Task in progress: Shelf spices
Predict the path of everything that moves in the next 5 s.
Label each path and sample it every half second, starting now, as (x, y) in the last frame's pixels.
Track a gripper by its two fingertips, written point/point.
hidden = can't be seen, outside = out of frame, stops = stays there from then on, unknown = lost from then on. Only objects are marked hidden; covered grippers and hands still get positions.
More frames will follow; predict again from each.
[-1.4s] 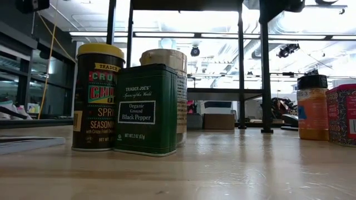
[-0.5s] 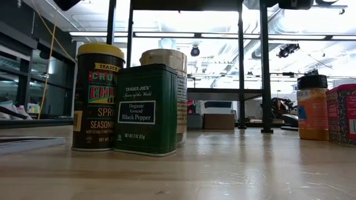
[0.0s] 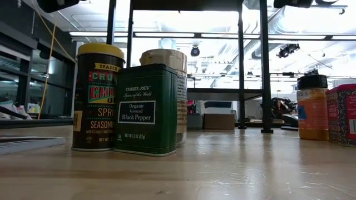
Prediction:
robot's left gripper: outside (90, 8)/outside (93, 8)/outside (104, 1)/outside outside outside (110, 2)/outside (112, 19)/outside (111, 33)/(101, 17) (111, 25)/(111, 25) (113, 25)/(113, 25)
robot's right gripper: (276, 8)/(276, 8) (267, 11)/(267, 11) (267, 11)/(267, 11) outside outside outside outside outside outside/(151, 15) (140, 38)/(140, 39) (148, 54)/(148, 54)

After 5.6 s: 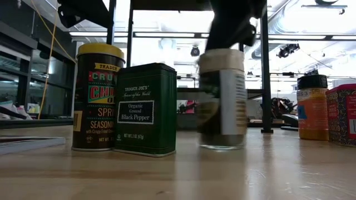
glass spice jar with beige lid: (222, 99) (239, 101) (239, 101) (239, 101) (241, 101) (242, 100) (213, 51) (201, 57) (194, 67) stops
robot's left gripper: (113, 26)/(113, 26) (112, 26)/(112, 26) (111, 30)/(112, 23) (113, 33)/(114, 19) (113, 34)/(114, 18) (113, 32)/(114, 16) (124, 12)/outside (125, 12)/outside (124, 12)/outside stops
robot's right gripper: (209, 67)/(209, 67) outside/(234, 2) (228, 7)/(226, 42) (226, 50)/(226, 66) (229, 44)/(230, 69) (228, 78)/(233, 89) (199, 31)/(208, 31) (191, 51)/(203, 50) (186, 57)/(200, 60) (184, 54)/(200, 57) (186, 30)/(196, 32)

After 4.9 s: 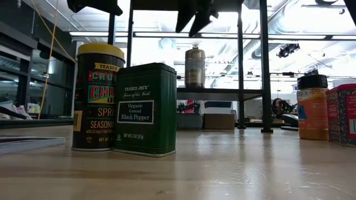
glass spice jar with beige lid: (195, 68) (196, 68) (196, 68) (196, 68) (176, 68) (160, 67) (160, 67) (160, 67) (150, 68) (148, 68) (146, 68)
robot's left gripper: (123, 14)/outside (125, 13)/outside outside outside outside outside outside outside outside outside outside
robot's right gripper: (179, 32)/(190, 36) (221, 37)/(221, 37) (222, 63)/(222, 63) (211, 67)/(211, 67) (181, 68)/(181, 68) (183, 56)/(183, 56) (180, 60)/(180, 60) (171, 63)/(171, 63) (158, 50)/(158, 50) (168, 61)/(168, 61) (156, 59)/(156, 59)

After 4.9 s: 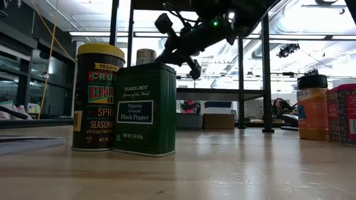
dark seasoning canister with yellow lid: (98, 97) (98, 97) (98, 97) (98, 97) (98, 97) (98, 97) (98, 97) (98, 97) (98, 97) (105, 83) (122, 29)
robot's left gripper: outside outside outside outside outside outside (124, 31)/(87, 2) (123, 55)/(85, 34) (119, 82)/(79, 70) (124, 78)/(108, 74) outside
robot's right gripper: (157, 60)/(157, 60) (174, 0)/(174, 0) outside outside outside/(272, 3) outside/(256, 10) outside/(258, 11) outside/(256, 12) outside/(255, 13) outside/(252, 14) outside

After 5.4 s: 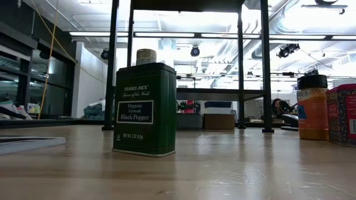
dark seasoning canister with yellow lid: hidden hidden hidden hidden (199, 20) (166, 52) (169, 75) (168, 76) (167, 76) (169, 73) (182, 57)
robot's right gripper: outside outside outside outside (193, 18)/(199, 31) (162, 49)/(173, 58) (167, 74)/(178, 81) (160, 74)/(173, 81) (161, 80)/(175, 85) (169, 80)/(181, 85) (190, 42)/(201, 49)

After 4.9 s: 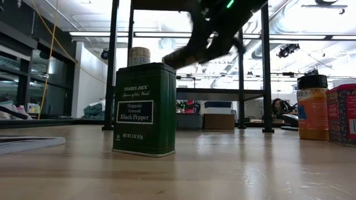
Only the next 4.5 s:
dark seasoning canister with yellow lid: (182, 57) hidden hidden hidden hidden (150, 4) (166, 20) (166, 42) (143, 39) (115, 29)
robot's left gripper: outside outside outside outside outside outside (173, 10)/(167, 8) (162, 38)/(162, 39) (130, 24)/(128, 16) (56, 35)/(63, 29)
robot's right gripper: (185, 58)/(197, 63) outside outside outside outside outside outside outside outside outside

